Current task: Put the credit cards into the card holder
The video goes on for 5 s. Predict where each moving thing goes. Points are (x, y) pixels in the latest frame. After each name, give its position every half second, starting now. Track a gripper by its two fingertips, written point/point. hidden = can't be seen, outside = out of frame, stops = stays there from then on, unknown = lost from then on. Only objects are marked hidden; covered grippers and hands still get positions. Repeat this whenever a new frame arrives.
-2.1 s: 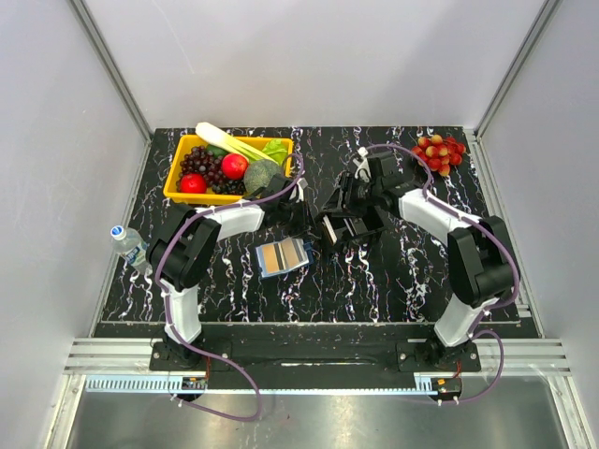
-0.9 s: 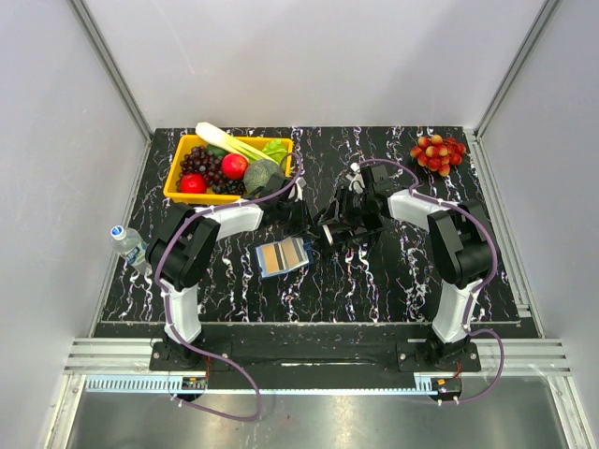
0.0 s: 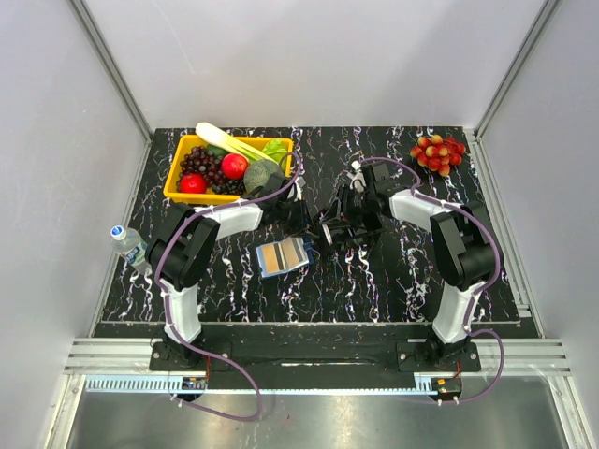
right gripper: (321, 221)/(333, 224) (323, 220)/(335, 223) (324, 218)/(337, 223) (324, 219)/(335, 223) (322, 221)/(333, 224) (320, 221)/(332, 225) (319, 221)/(331, 225) (329, 222)/(341, 225) (337, 223)/(350, 226) stops

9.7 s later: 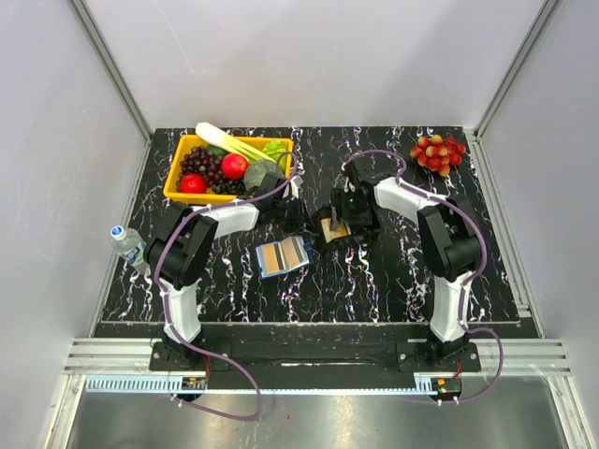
right gripper: (334, 225)/(349, 226) (338, 221)/(349, 222) (341, 216)/(349, 218) (342, 216)/(350, 217) (343, 216)/(350, 218) (345, 216)/(351, 218) (346, 216)/(353, 218) (347, 215)/(355, 217) (345, 216)/(353, 217) (337, 218)/(346, 220) (333, 220)/(342, 221)

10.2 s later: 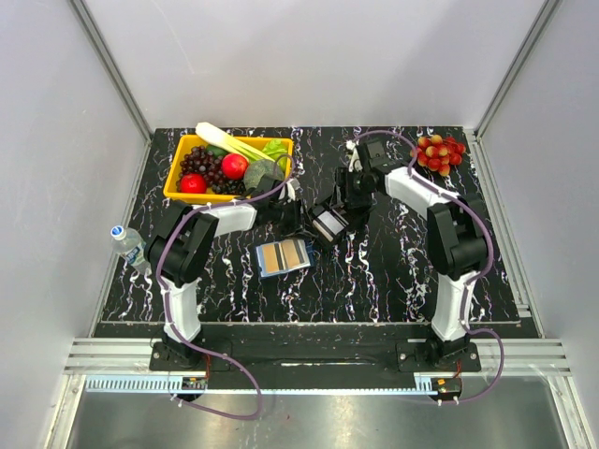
right gripper: (333, 204)/(345, 209) (328, 219)/(342, 223) (325, 220)/(338, 223) (319, 221)/(332, 224) (321, 214)/(333, 217) (323, 216)/(334, 219) stops

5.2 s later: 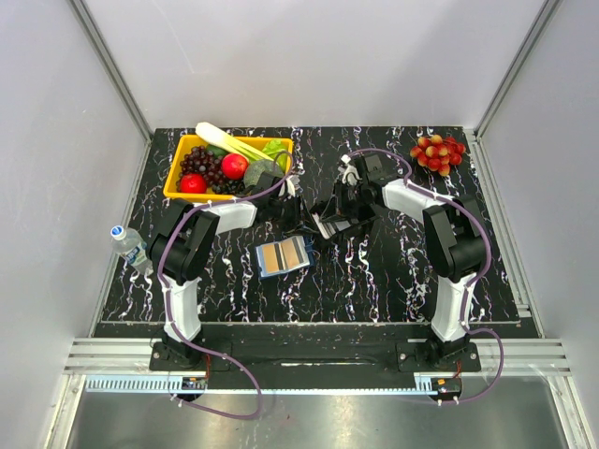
gold credit card: hidden hidden hidden hidden hidden hidden hidden hidden hidden (337, 212) (338, 195)
left gripper: (314, 233)/(318, 229) (314, 233)/(319, 229) (314, 233)/(319, 229) (314, 233)/(319, 229) (314, 233)/(319, 229) (314, 233)/(319, 229) (314, 233)/(319, 229) (314, 233)/(319, 229) (313, 233)/(319, 229) (304, 231)/(314, 226) (284, 230)/(297, 224)
right gripper: (321, 219)/(329, 221) (318, 219)/(326, 220) (318, 219)/(327, 221) (320, 220)/(328, 222) (320, 219)/(328, 221) (321, 217)/(329, 218) (328, 212)/(335, 213) (330, 212)/(336, 213) (333, 218)/(339, 219) (336, 208)/(341, 209) (338, 198)/(343, 200)

